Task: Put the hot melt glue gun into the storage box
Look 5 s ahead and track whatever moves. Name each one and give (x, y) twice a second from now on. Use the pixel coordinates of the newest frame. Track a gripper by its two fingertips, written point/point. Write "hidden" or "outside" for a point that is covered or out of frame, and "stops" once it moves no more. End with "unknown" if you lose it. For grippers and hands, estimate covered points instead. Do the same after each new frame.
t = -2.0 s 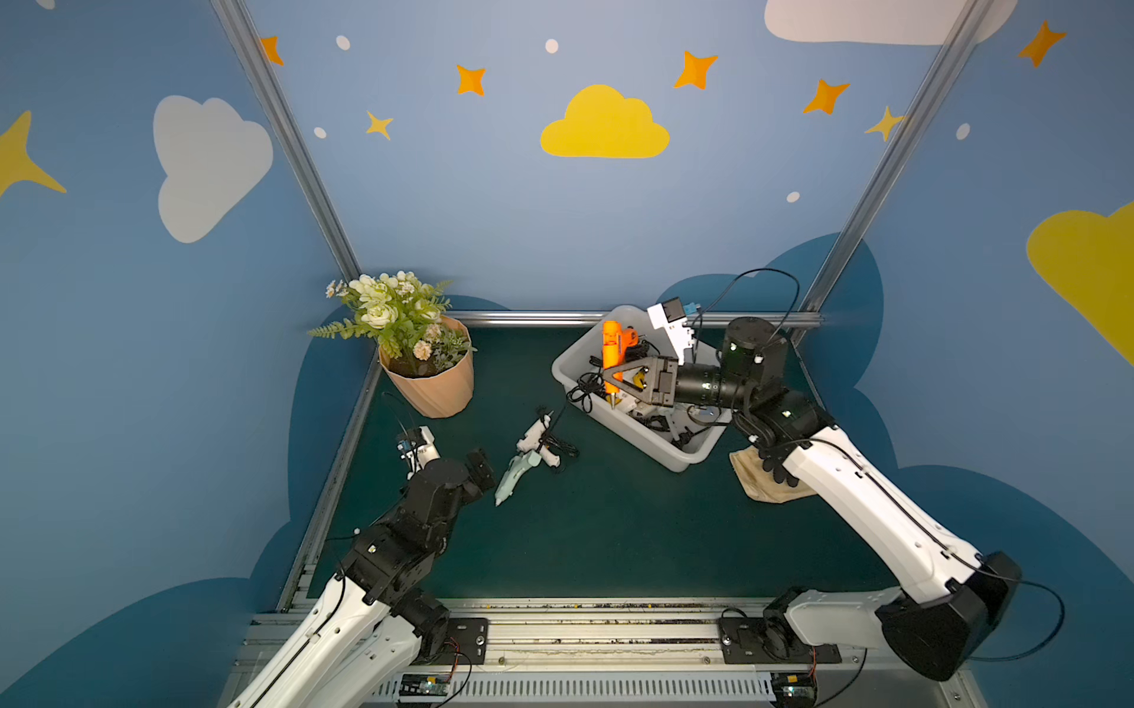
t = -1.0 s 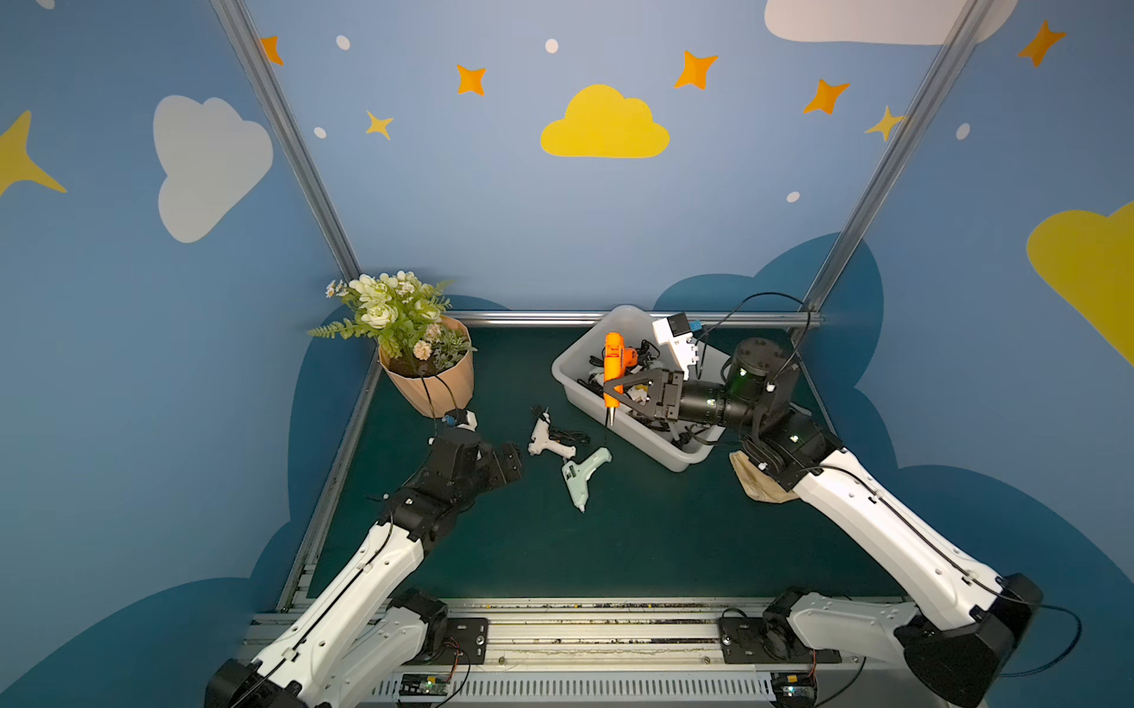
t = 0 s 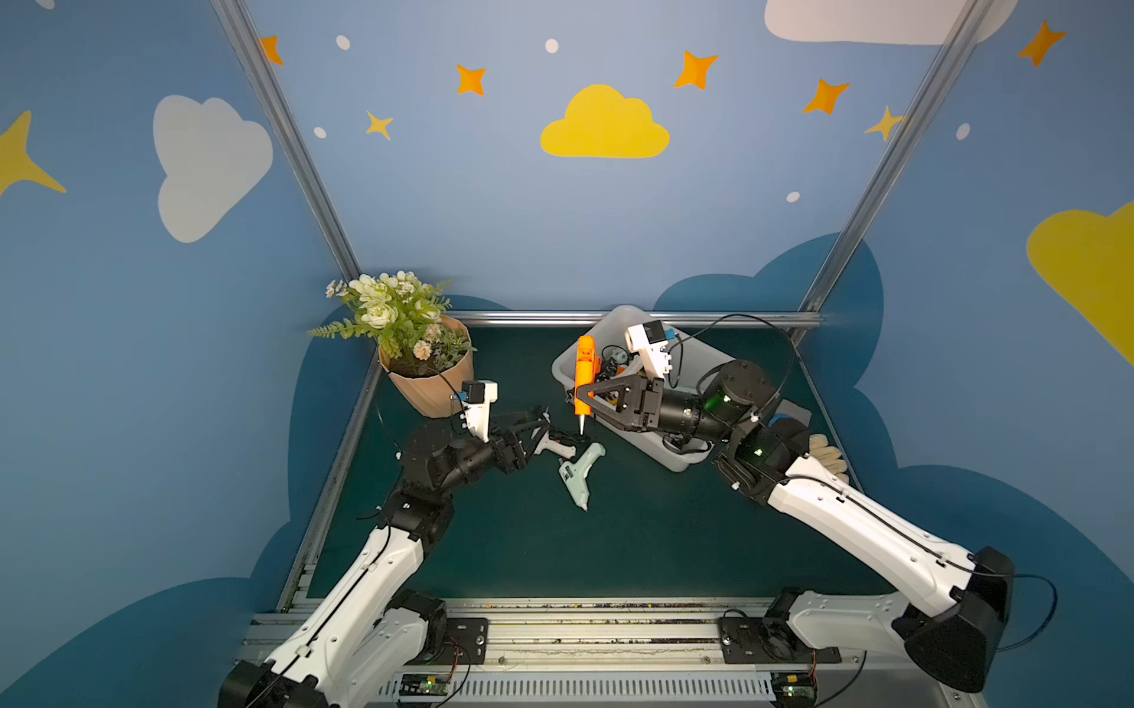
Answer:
orange glue gun: (587, 372) (572, 377) (559, 381) (566, 389) (712, 367) (714, 357) (698, 366) (680, 381) (661, 400) stops
mint green glue gun: (579, 473) (579, 473) (569, 477) (561, 475) (551, 476) (545, 478) (531, 468) (528, 468) (532, 460) (540, 456) (561, 446)
robot's left gripper: (528, 414)/(547, 423) (547, 406)/(561, 418) (550, 408)/(566, 420) (553, 393)/(554, 393) (521, 396)/(523, 396) (527, 399)/(528, 399) (529, 397)/(531, 397) (534, 396)/(535, 396) (531, 392)/(533, 392) (533, 388)/(534, 388) (559, 360)/(561, 360)
robot's right gripper: (577, 392)/(576, 394) (565, 393)/(563, 397) (554, 398)/(550, 400) (550, 411)/(547, 413) (707, 389)/(703, 384) (691, 364)/(700, 369) (687, 376)/(696, 382) (672, 391)/(682, 396) (648, 399)/(666, 403) (644, 405)/(670, 407) (664, 429)/(696, 426)

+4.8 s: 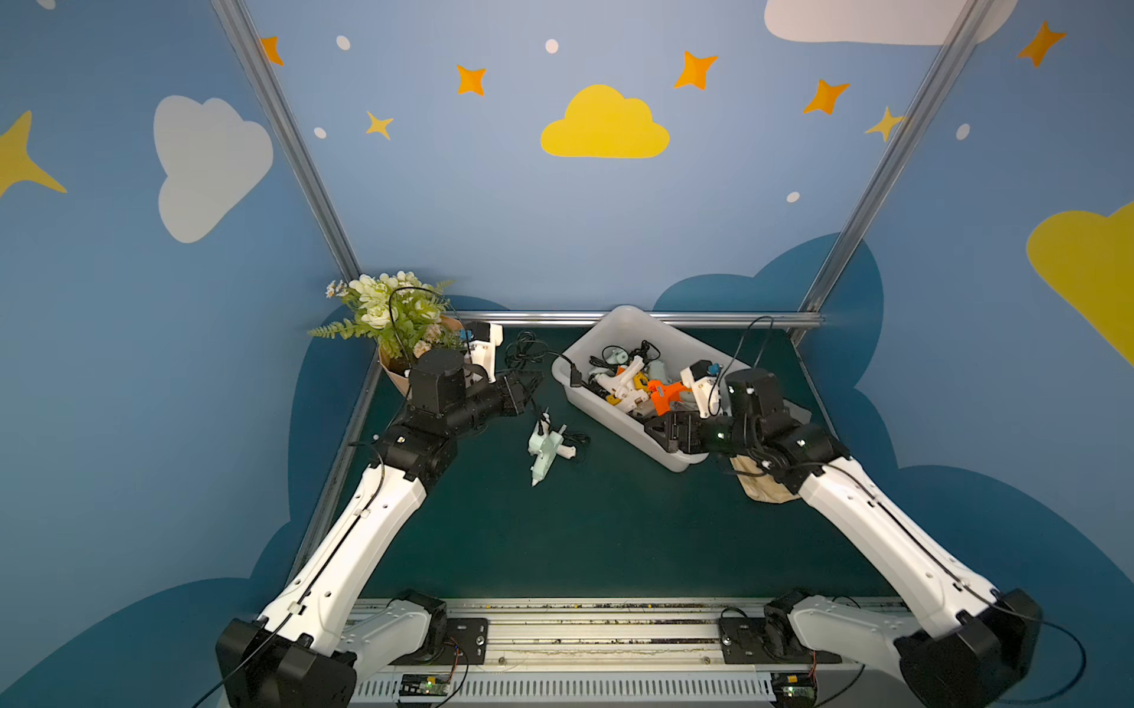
mint green glue gun: (546, 453) (585, 435) (622, 423) (623, 430) (628, 425) (644, 402) (658, 382) (651, 388) (646, 394) stops
robot's left gripper: (541, 374)/(542, 374) (595, 343)/(596, 343) (632, 336)/(633, 336) (646, 331)/(647, 331) (648, 332)/(649, 331) (654, 317)/(655, 317) (651, 297)/(652, 297) (624, 322)/(626, 322) (611, 345)/(612, 344) (594, 353)/(613, 351) (544, 340)/(589, 333)
robot's right gripper: (647, 427)/(676, 425) (696, 424)/(728, 417) (675, 442)/(700, 419) (628, 432)/(653, 398) (616, 406)/(631, 387) (637, 374)/(645, 367) (659, 334)/(667, 332) (646, 349)/(652, 350) (634, 372)/(640, 374) (640, 369)/(655, 371) (623, 376)/(648, 368)

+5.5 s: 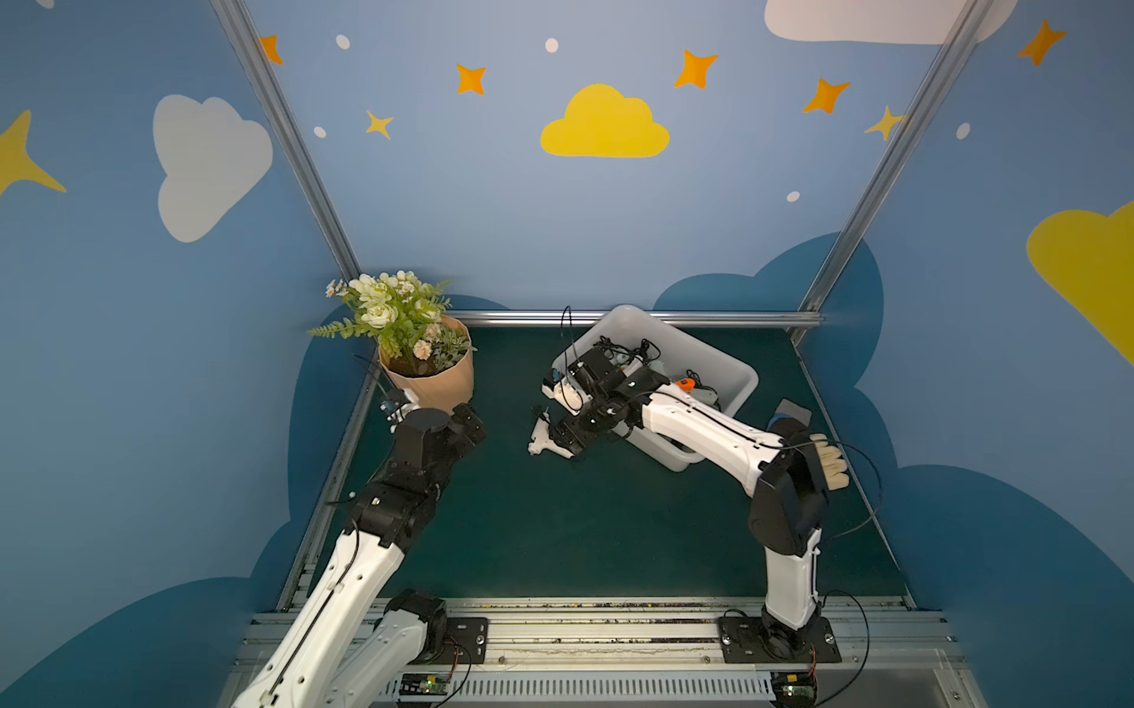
white glue gun: (547, 441) (539, 434) (531, 428) (523, 421) (621, 356) (686, 380) (685, 396) stops
robot's left gripper: (432, 437)/(471, 408) (377, 481)/(410, 446) (370, 486)/(403, 450) (365, 487)/(402, 450) (380, 475)/(422, 441) (386, 469)/(428, 437) (387, 469)/(429, 436) (391, 466)/(434, 436) (417, 451)/(464, 437) (429, 451)/(477, 449) (425, 449)/(469, 447)
robot's right gripper: (558, 441)/(580, 420) (554, 458)/(572, 427) (557, 455)/(563, 445) (545, 440)/(552, 430) (648, 363)/(659, 359) (682, 389)/(693, 389) (678, 401)/(694, 401) (679, 388)/(712, 388) (713, 427)/(759, 432) (738, 435)/(785, 442) (731, 441)/(775, 445)

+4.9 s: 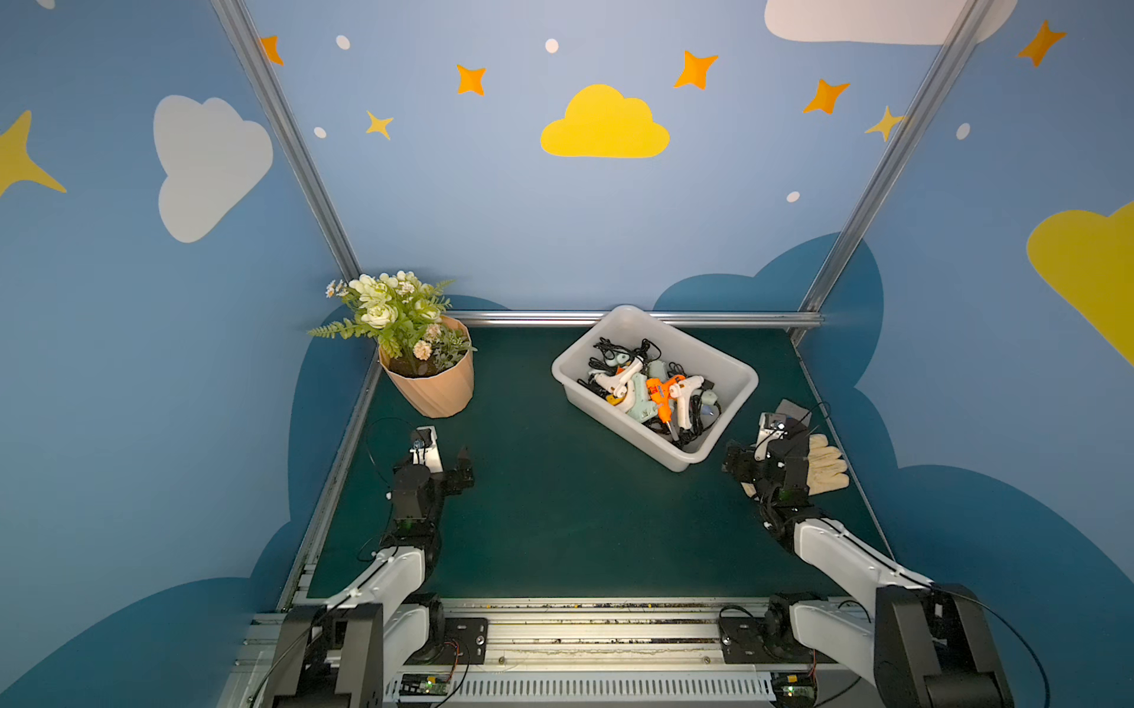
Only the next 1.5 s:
robot's left gripper: (421, 451)/(465, 448) (441, 435)/(481, 436) (443, 426)/(483, 427) (444, 426)/(484, 428)

